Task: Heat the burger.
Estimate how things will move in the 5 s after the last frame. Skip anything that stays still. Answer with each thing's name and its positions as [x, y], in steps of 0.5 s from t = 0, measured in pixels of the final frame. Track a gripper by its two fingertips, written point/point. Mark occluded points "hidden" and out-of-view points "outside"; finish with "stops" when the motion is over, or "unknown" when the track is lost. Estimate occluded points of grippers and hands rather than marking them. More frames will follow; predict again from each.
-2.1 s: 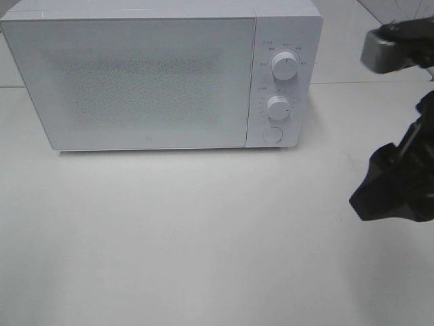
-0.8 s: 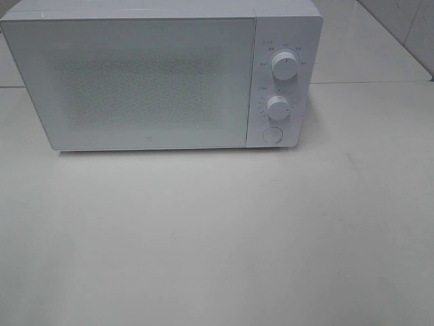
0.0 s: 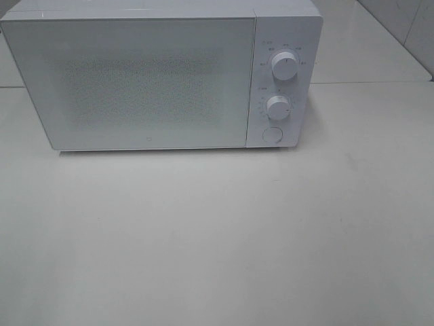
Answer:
black robot gripper: outside outside outside outside outside [429, 50]/[433, 52] [396, 71]/[401, 72] [351, 97]/[357, 97] [307, 116]/[313, 116] [280, 124]/[286, 124] [281, 133]/[285, 135]

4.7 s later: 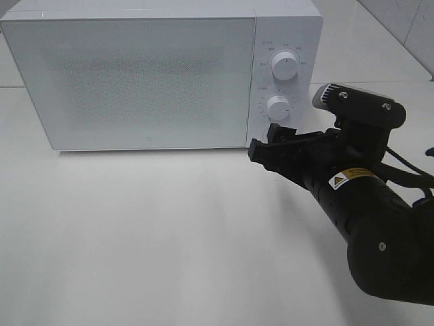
white microwave door: [136, 84] [136, 84] [136, 84] [136, 84] [136, 84] [136, 84] [136, 84] [136, 84] [134, 89] [129, 100] [124, 111]
black robot gripper: [271, 126]/[277, 126] [286, 136]/[289, 140] [290, 142]/[290, 147] [305, 137]/[305, 142] [288, 134]/[288, 140] [280, 133]/[280, 138] [277, 133]/[277, 138] [273, 132]/[273, 137] [270, 130]/[270, 135] stops

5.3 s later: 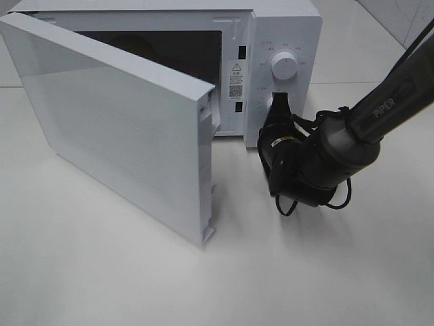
white microwave door: [113, 122] [69, 153] [55, 161] stops
black robot gripper: [268, 131]/[268, 136] [267, 129]/[267, 134] [267, 128]/[267, 133] [261, 142]/[263, 146] [258, 162]/[262, 165] [270, 199]/[277, 199] [273, 208]/[279, 212] [281, 187]/[283, 195] [271, 133]/[272, 162] [245, 100]/[247, 149] [216, 77]/[220, 144]

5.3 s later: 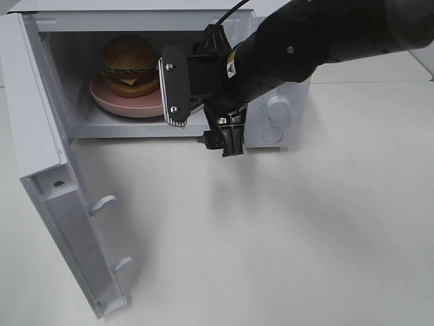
pink plate: [144, 87] [144, 87] [144, 87] [144, 87] [143, 89] [143, 90] [161, 88] [161, 96] [162, 106] [168, 115] [177, 122]
burger: [130, 67] [130, 67] [130, 67] [130, 67] [131, 66] [132, 66] [153, 65] [151, 73] [148, 81] [152, 90] [160, 96]
black robot gripper: [197, 61]/[201, 141] [174, 58]/[179, 134] [164, 58]/[169, 130] [161, 60]/[165, 130] [159, 83]/[161, 125] [157, 105]/[158, 120] [164, 104]/[165, 113] [168, 112]/[170, 122] [176, 122]/[178, 131] [187, 132]/[189, 142] [202, 142]/[204, 152]

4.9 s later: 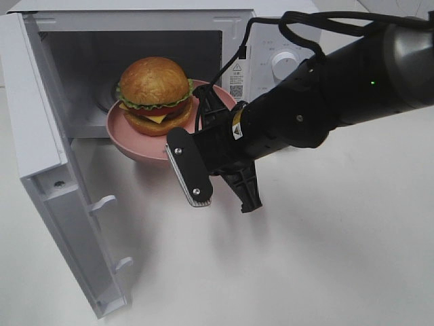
pink plate: [172, 122] [199, 127] [235, 146] [277, 147] [337, 130] [393, 127] [426, 137] [433, 160] [433, 190] [433, 217] [433, 229]
burger: [155, 96] [182, 96] [216, 111] [260, 108] [326, 88] [393, 93] hidden hidden hidden hidden hidden
black robot gripper: [195, 141]/[197, 150] [233, 151]/[235, 161] [282, 173]/[284, 183] [334, 170]/[336, 181] [398, 151]/[400, 162] [429, 146]/[430, 158] outside outside outside [424, 228]/[418, 238] [414, 241]/[408, 250]

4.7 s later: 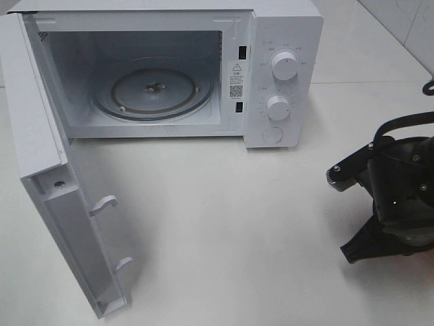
black robot gripper: [418, 234]/[412, 244] [412, 246]/[405, 255] [398, 231]/[385, 246] [405, 228]/[388, 249] [429, 238]/[410, 261] outside outside outside outside outside outside

